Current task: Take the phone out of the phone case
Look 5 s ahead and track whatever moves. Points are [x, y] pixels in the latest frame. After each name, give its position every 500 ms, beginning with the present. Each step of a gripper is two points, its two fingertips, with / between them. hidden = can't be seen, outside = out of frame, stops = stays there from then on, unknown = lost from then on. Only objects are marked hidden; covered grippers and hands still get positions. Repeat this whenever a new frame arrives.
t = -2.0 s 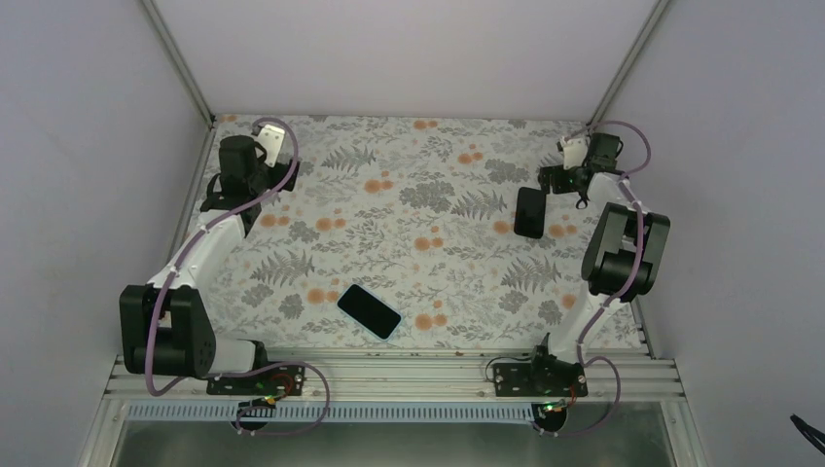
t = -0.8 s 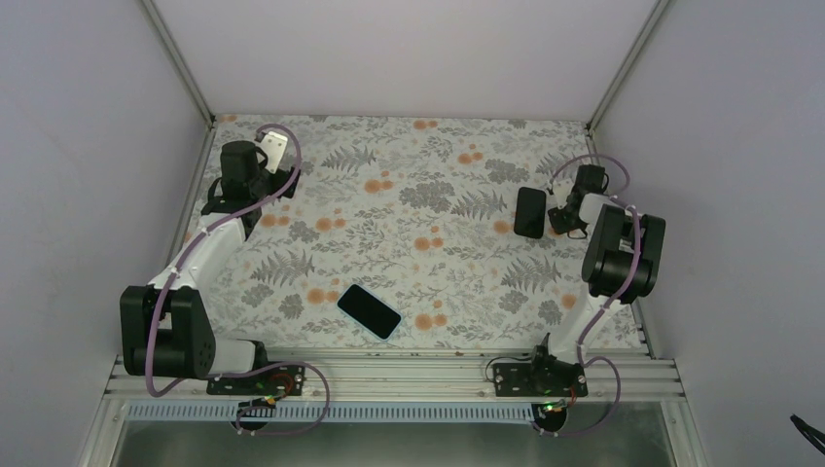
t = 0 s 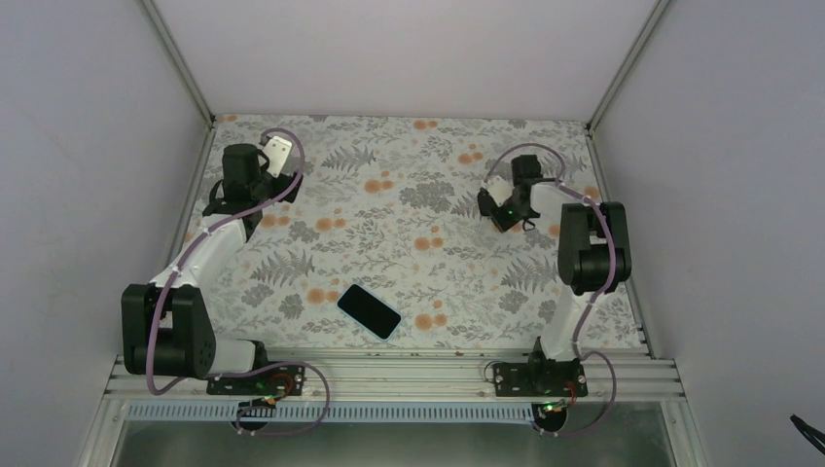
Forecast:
black phone: [499, 209] [499, 208] [504, 204] [507, 203] [503, 206] [495, 212] [491, 215] [491, 216] [490, 217] [488, 216] [482, 224]
black phone case: [499, 209] [499, 208] [504, 204] [507, 203] [503, 206] [495, 212] [491, 215] [491, 216] [490, 217] [488, 216] [482, 224]
robot's left gripper: [258, 155]/[297, 172] [259, 159]/[297, 177] [256, 157]/[295, 175] [252, 158]/[292, 174] [252, 158]/[292, 175] [252, 159]/[292, 176] [253, 160]/[293, 177] [253, 161]/[293, 177] [253, 160]/[292, 177] [254, 160]/[293, 177] [298, 151]/[328, 176]
robot's right gripper: [495, 221]/[497, 220] [471, 228]/[489, 208] [526, 154]/[527, 153] [522, 178]/[523, 177] [521, 191]/[523, 191] [513, 216]/[542, 203] [487, 222]/[515, 211] [479, 230]/[509, 217] [483, 235]/[513, 221] [486, 233]/[508, 221] [482, 240]/[504, 226]

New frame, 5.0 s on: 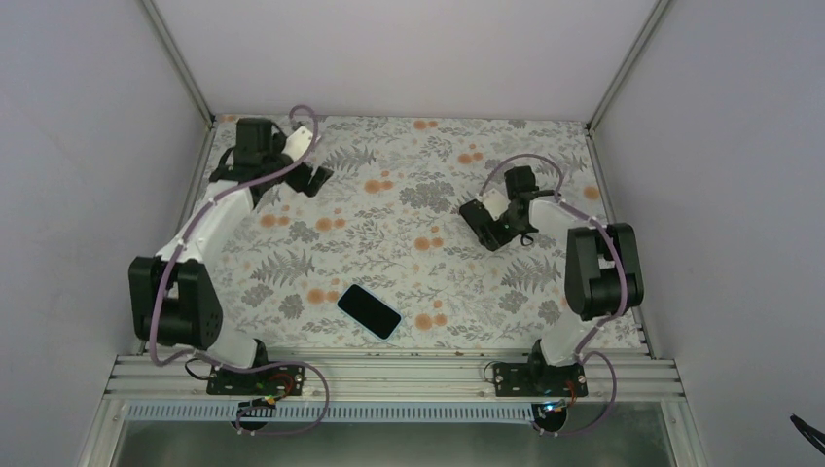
black phone: [482, 224] [448, 215] [421, 218] [419, 217] [416, 210] [416, 210] [416, 210] [408, 222] stops
black phone case: [482, 224] [448, 215] [421, 218] [419, 217] [416, 210] [416, 210] [416, 210] [408, 222] stops
robot's left gripper: [302, 148]/[331, 174] [365, 154]/[381, 168] [389, 189]/[401, 194] [391, 196]/[402, 200] [401, 201]/[409, 205] [402, 201]/[406, 203] [405, 202]/[407, 202] [403, 218]/[403, 219] [389, 217]/[389, 220] [392, 217]/[392, 220] [396, 219]/[396, 222]
robot's right gripper: [481, 241]/[503, 226] [450, 238]/[469, 216] [424, 238]/[440, 212] [421, 236]/[438, 211] [417, 228]/[434, 202] [417, 228]/[434, 203] [418, 231]/[434, 205] [427, 252]/[441, 217] [444, 260]/[452, 228] [438, 252]/[443, 226] [436, 252]/[441, 228]

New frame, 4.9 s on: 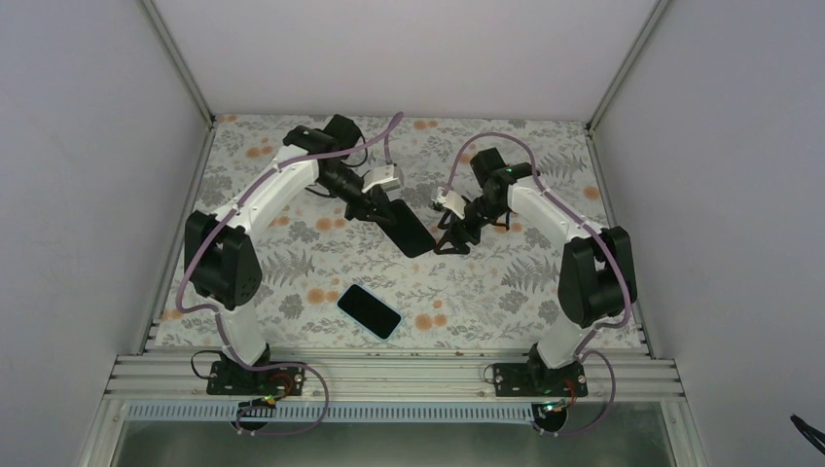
black phone: [406, 228] [406, 228] [407, 225] [407, 224] [410, 212] [407, 209] [404, 210] [400, 213] [398, 211] [386, 206] [400, 162]
black phone case: [406, 228] [406, 228] [407, 225] [407, 224] [410, 212] [407, 209] [404, 210] [400, 213] [398, 211] [386, 206] [400, 162]
robot's left gripper: [396, 219]/[396, 222] [397, 221]/[397, 224] [398, 218]/[398, 222] [398, 221]/[398, 224] [401, 206]/[401, 209] [398, 190]/[399, 193] [395, 193]/[396, 196] [389, 204]/[390, 207] [387, 199]/[389, 204] [378, 117]/[397, 152] [344, 96]/[377, 142]
robot's right gripper: [436, 252]/[441, 228] [436, 252]/[441, 230] [437, 243]/[443, 222] [438, 238]/[445, 216] [432, 224]/[439, 202] [423, 203]/[424, 180] [418, 204]/[417, 179] [408, 215]/[407, 200] [407, 213]/[406, 211] [399, 211]/[399, 210] [416, 172]/[417, 171]

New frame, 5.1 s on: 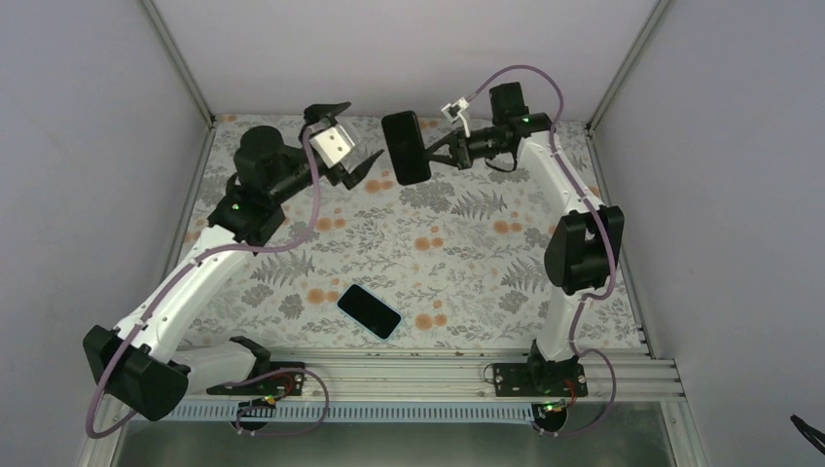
black phone: [406, 147] [417, 115] [421, 139] [418, 161] [412, 167] [410, 172] [409, 174] [408, 176] [410, 184] [407, 191] [408, 191]
black phone case: [406, 147] [417, 115] [421, 139] [418, 161] [412, 167] [410, 172] [409, 174] [408, 176] [410, 184] [407, 191] [408, 191]
robot's left gripper: [350, 105]/[382, 150] [381, 133]/[408, 172] [364, 72]/[385, 122] [403, 132]/[400, 169] [404, 145]/[399, 172] [402, 159]/[402, 162] [403, 173]/[402, 176] [401, 163]/[400, 166] [397, 173]/[396, 177] [396, 180]/[395, 184] [397, 180]/[396, 184]
robot's right gripper: [424, 155]/[425, 155] [436, 122]/[437, 121] [441, 149]/[442, 148] [437, 167]/[438, 166] [431, 171]/[432, 169] [429, 170]/[429, 169] [431, 192]/[444, 159] [443, 241]/[451, 203] [441, 226]/[453, 191] [449, 214]/[461, 179] [447, 211]/[456, 178]

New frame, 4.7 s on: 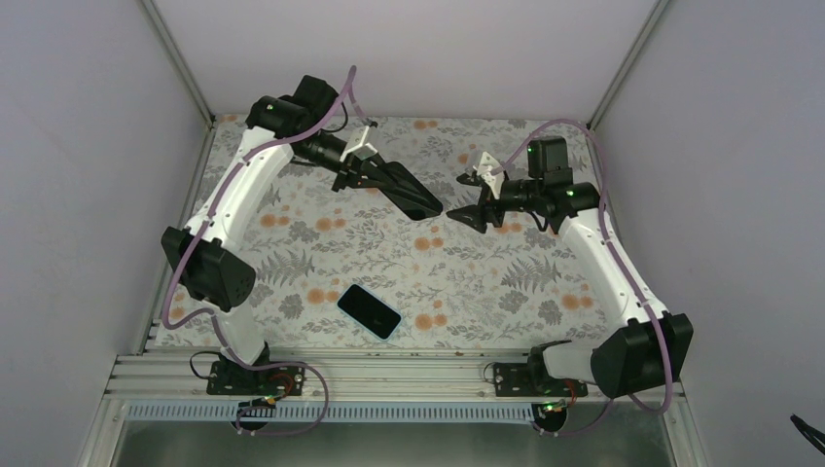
black phone: [407, 191] [409, 191] [410, 188] [411, 188] [417, 188] [408, 193] [395, 189] [387, 180] [438, 143] [468, 104] [470, 81]
black phone case: [407, 191] [409, 191] [410, 188] [411, 188] [417, 188] [408, 193] [395, 189] [387, 180] [438, 143] [468, 104] [470, 81]
robot's left gripper: [396, 180]/[395, 184] [398, 180]/[397, 184] [399, 179]/[397, 182] [400, 179]/[398, 183] [407, 183]/[406, 186] [404, 180]/[403, 184] [392, 179]/[391, 182] [382, 169]/[381, 173] [379, 151]/[369, 206] [351, 125]/[373, 178] [431, 119]/[459, 160]
robot's right gripper: [448, 214]/[459, 180] [447, 211]/[455, 179] [445, 212]/[454, 182] [445, 211]/[454, 182] [442, 198]/[452, 171] [423, 202]/[425, 174] [395, 204]/[393, 180] [385, 192]/[385, 189] [420, 169]/[420, 166] [470, 114]/[472, 112] [473, 92]/[474, 91]

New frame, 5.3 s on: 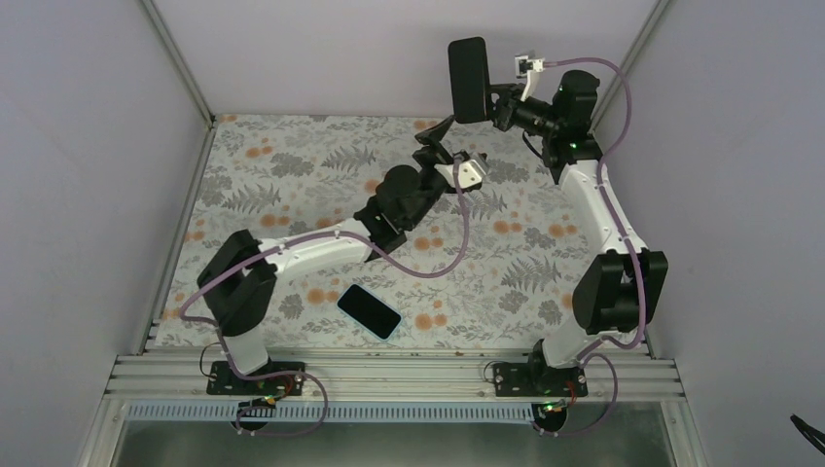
black phone: [470, 80] [467, 82] [463, 84] [461, 84] [459, 84] [460, 78] [464, 70] [465, 67] [461, 78] [424, 100] [350, 128]
black phone case: [470, 80] [467, 82] [463, 84] [461, 84] [459, 84] [460, 78] [464, 70] [465, 67] [469, 77] [477, 103] [487, 139]
robot's left gripper: [455, 117]/[484, 154] [442, 105]/[478, 134] [439, 101]/[475, 129] [442, 100]/[478, 128] [443, 97]/[476, 117] [452, 95]/[475, 106] [462, 95]/[474, 101] [463, 95]/[469, 97] [461, 105]/[466, 107] [418, 92]/[420, 94] [355, 143]/[356, 145]
robot's right gripper: [472, 90]/[474, 89] [471, 92]/[473, 91] [465, 94]/[467, 93] [462, 94]/[464, 93] [462, 93]/[464, 93] [466, 85]/[468, 84] [468, 83]/[470, 82] [466, 80]/[468, 79] [466, 90]/[468, 89] [489, 105]/[492, 104] [493, 147]/[496, 145]

